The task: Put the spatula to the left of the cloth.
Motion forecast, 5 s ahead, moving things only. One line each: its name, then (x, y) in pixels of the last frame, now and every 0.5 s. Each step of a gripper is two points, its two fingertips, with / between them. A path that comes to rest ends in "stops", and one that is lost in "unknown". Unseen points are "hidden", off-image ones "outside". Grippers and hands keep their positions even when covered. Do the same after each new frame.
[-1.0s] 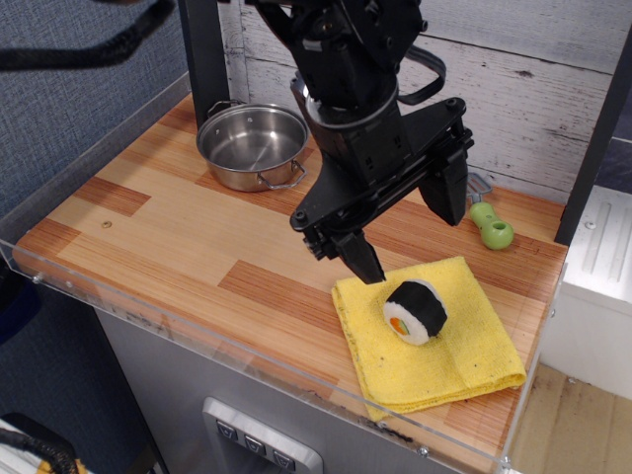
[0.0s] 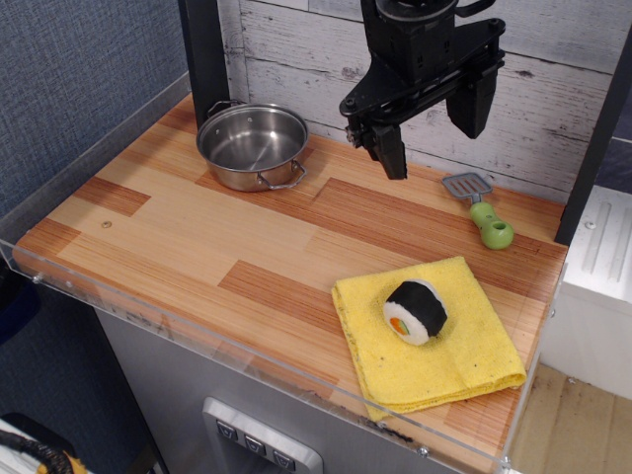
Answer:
grey spatula with green handle: (481, 209) (481, 209) (481, 209) (481, 209) (481, 206) (481, 197) (481, 189) (397, 184) (314, 180) (242, 230) (200, 262)
black robot gripper: (398, 178)/(474, 136) (420, 198)/(495, 168) (463, 218)/(534, 194) (462, 234)/(528, 211) (464, 245)/(520, 225) (474, 234)/(520, 216) (484, 224)/(519, 207) (407, 223)/(441, 201) (330, 221)/(362, 195) (262, 275)/(290, 244) (223, 305)/(247, 273)

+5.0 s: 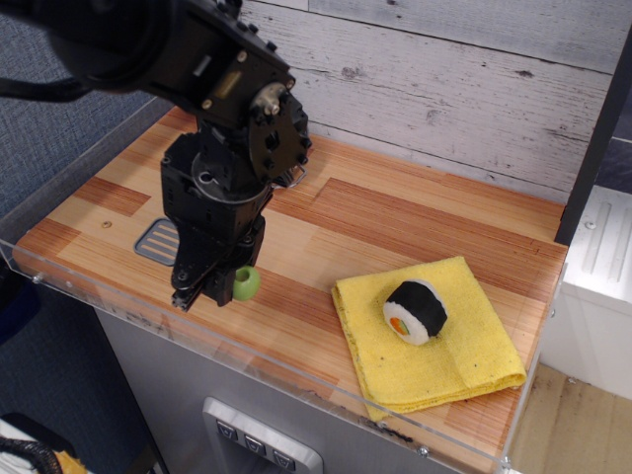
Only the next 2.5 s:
grey spatula with green handle: (200, 262) (202, 268) (211, 276) (218, 282) stops
black robot gripper: (223, 305)/(247, 273) (222, 311)/(246, 276) (226, 322)/(256, 276) (238, 319)/(274, 265) (280, 264)/(319, 211) (324, 189)/(366, 135)

